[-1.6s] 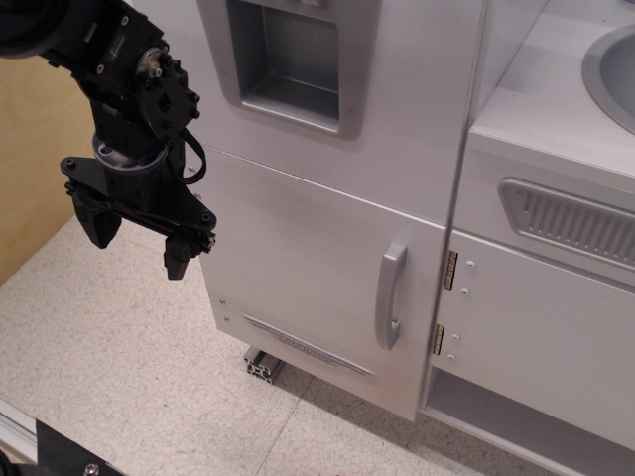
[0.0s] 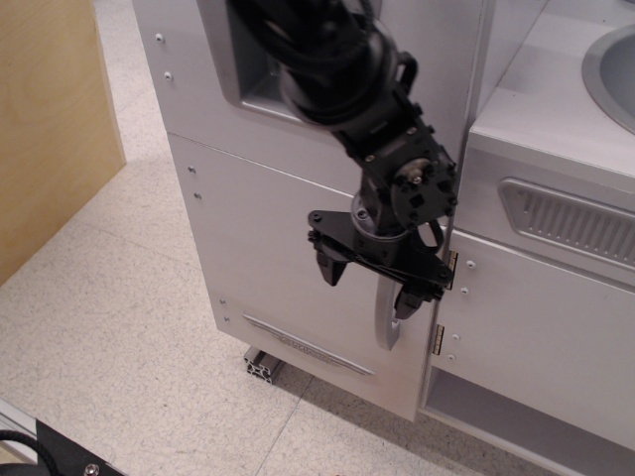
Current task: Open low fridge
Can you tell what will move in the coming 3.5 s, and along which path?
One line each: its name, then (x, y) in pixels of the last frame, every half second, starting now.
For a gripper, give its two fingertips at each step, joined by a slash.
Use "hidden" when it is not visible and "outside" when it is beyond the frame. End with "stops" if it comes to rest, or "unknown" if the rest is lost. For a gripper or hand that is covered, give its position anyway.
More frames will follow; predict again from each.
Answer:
white lower fridge door: (313, 277) (302, 288) (291, 299) (281, 310) (271, 315) (266, 317) (240, 327) (205, 338)
black robot gripper: (332, 286)/(400, 319) (321, 305)/(376, 332) (309, 325)/(352, 345) (291, 327)/(332, 345) (247, 256)/(323, 297) (297, 245)/(368, 282) (270, 284)/(336, 322) (232, 325)/(291, 368)

